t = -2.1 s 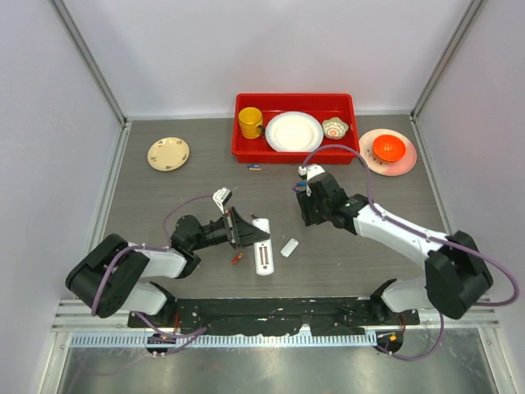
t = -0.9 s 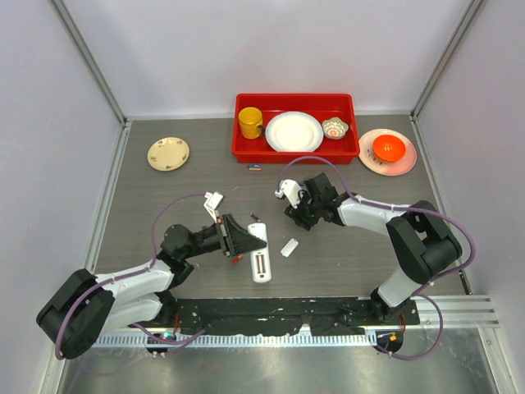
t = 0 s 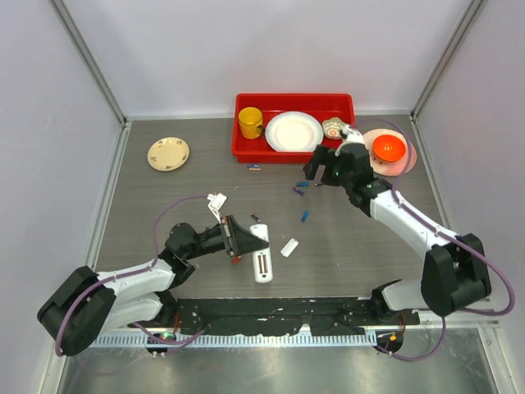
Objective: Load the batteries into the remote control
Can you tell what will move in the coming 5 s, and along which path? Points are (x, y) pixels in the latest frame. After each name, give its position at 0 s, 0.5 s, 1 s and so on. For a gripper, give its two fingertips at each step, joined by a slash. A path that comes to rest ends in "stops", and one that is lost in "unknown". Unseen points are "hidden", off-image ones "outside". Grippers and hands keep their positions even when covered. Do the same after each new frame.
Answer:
white remote control: (261, 254) (264, 253) (265, 253) (264, 253) (263, 254) (263, 254) (264, 251) (267, 242) (272, 238) stops
blue battery: (304, 216) (304, 216) hidden hidden hidden hidden hidden (306, 213) (293, 239) (284, 249) (281, 248)
robot's left gripper: (268, 242)/(268, 243) (270, 242)/(271, 242) (271, 242)/(271, 242) (270, 242)/(271, 242) (269, 243)/(270, 243) (268, 244)/(269, 244) (268, 243)/(269, 244) (271, 230)/(272, 230) (276, 226)/(278, 225) stops
robot's right gripper: (304, 170)/(330, 174) (307, 209)/(325, 217) (299, 214)/(313, 219) (299, 217)/(310, 220) (299, 219)/(309, 222) (301, 220)/(308, 222) (305, 221)/(307, 221) (310, 215)/(311, 214) (303, 257)/(304, 256) (281, 257)/(283, 256) (282, 254)/(283, 254)

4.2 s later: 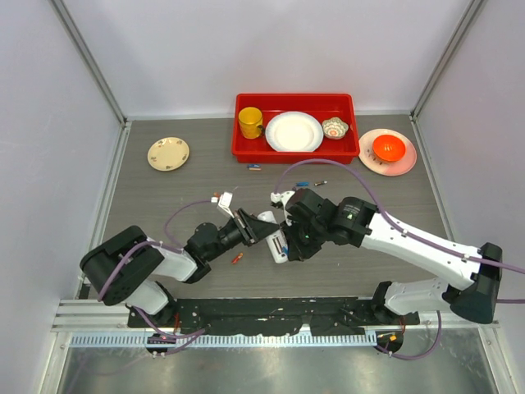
blue battery: (285, 249) (282, 248) (279, 248) (277, 248) (277, 247) (279, 246) (282, 246) (281, 245) (279, 244) stops
robot's left gripper: (276, 226)/(278, 225) (276, 227)/(278, 226) (275, 227)/(277, 227) (275, 227)/(277, 227) (277, 229)/(279, 229) (282, 227)/(283, 227) (287, 230)/(288, 230) (285, 226)/(287, 226) (283, 226)/(285, 226) (279, 225)/(282, 225) (279, 226)/(281, 225)
robot's right gripper: (291, 258)/(293, 257) (279, 256)/(281, 255) (284, 256)/(285, 255) (283, 256)/(284, 256) (282, 254)/(283, 254) (284, 253)/(285, 252) (286, 255)/(287, 254) (284, 251)/(286, 251) (281, 252)/(282, 251) (277, 251)/(279, 250) (274, 251)/(279, 250)

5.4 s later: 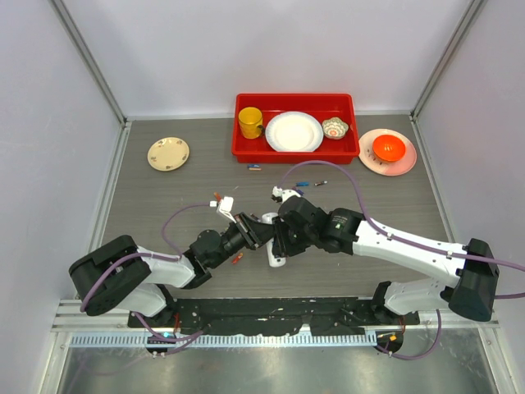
white remote control: (274, 240) (275, 240) (276, 241) (277, 241) (276, 236) (281, 231) stops
blue battery: hidden hidden (280, 252) (280, 252) (277, 245) stops
robot's left gripper: (279, 227)/(281, 227) (280, 228)/(282, 228) (280, 228)/(282, 228) (282, 229)/(284, 228) (279, 223)/(280, 222) (287, 218)/(287, 217) stops
robot's right gripper: (273, 251)/(279, 249) (271, 250)/(279, 247) (270, 250)/(281, 247) (279, 245)/(291, 240) (293, 232)/(312, 225) (286, 235)/(301, 227) (279, 247)/(291, 240) (277, 244)/(287, 240) stops

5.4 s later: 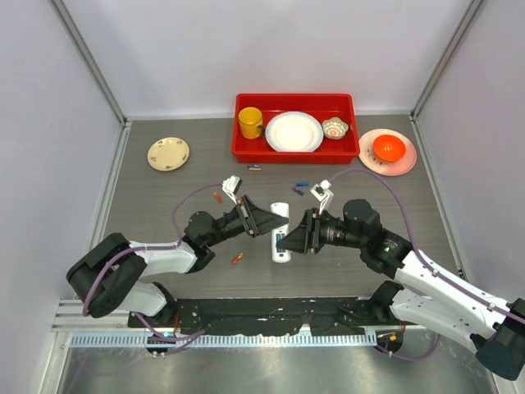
white remote control: (281, 232) (280, 231) (279, 230) (266, 220) (246, 216) (230, 223) (221, 228) (220, 229) (224, 226) (228, 222) (244, 225)
blue battery: (279, 242) (278, 241) (277, 240) (265, 229) (246, 226) (232, 234) (223, 241) (223, 243) (226, 239) (230, 234) (244, 236)
robot's left gripper: (288, 220)/(288, 219) (287, 218)/(287, 217) (287, 217)/(287, 217) (280, 210)/(280, 210) (246, 201)/(246, 199) (232, 208)/(231, 208) (226, 210)/(224, 212) (224, 212)/(223, 214) (223, 212)/(222, 214) (231, 206)/(230, 207) (251, 211)/(250, 211)
robot's right gripper: (278, 243)/(283, 241) (277, 241)/(281, 240) (275, 240)/(280, 239) (284, 232)/(297, 227) (295, 217)/(312, 217) (252, 200)/(267, 196) (218, 200)/(231, 194) (210, 204)/(221, 196) (219, 197)/(220, 196) (263, 192)/(264, 192) (299, 223)/(300, 223)

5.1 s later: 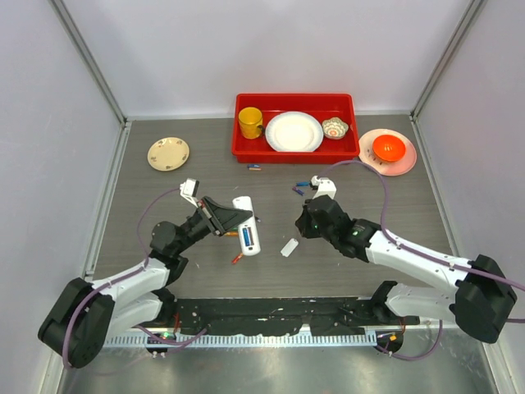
white remote control: (246, 226) (249, 228) (249, 229) (245, 230) (242, 232) (243, 234) (252, 242) (255, 243) stops
blue battery: (246, 236) (248, 240) (248, 241) (244, 243) (241, 244) (243, 245) (250, 254) (253, 254) stops
robot's left gripper: (251, 211)/(251, 211) (255, 215)/(254, 215) (256, 216)/(256, 216) (253, 215)/(251, 215) (248, 217)/(247, 218) (248, 219)/(248, 220) (259, 229)/(259, 229) (263, 230)/(263, 231) stops
robot's right gripper: (299, 223)/(301, 223) (302, 225)/(303, 225) (318, 217)/(320, 218) (328, 224)/(328, 225) (328, 221)/(331, 227) (314, 197)/(334, 208) (308, 221)/(332, 214) (313, 223)/(337, 217) (315, 226)/(335, 222) (316, 226)/(333, 222) (317, 224)/(331, 223)

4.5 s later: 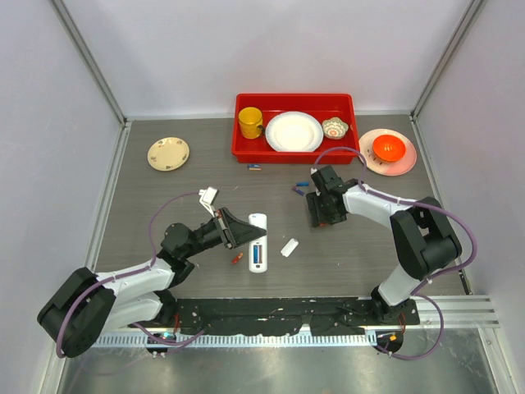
robot's right gripper: (316, 226)/(332, 223) (317, 223)/(331, 223) (319, 222)/(327, 234) (323, 221)/(329, 234) (322, 223)/(329, 236) (315, 218)/(328, 235) (303, 207)/(318, 206) (311, 213)/(322, 210) (311, 217)/(320, 214) (313, 221)/(320, 219) (316, 226)/(317, 225)

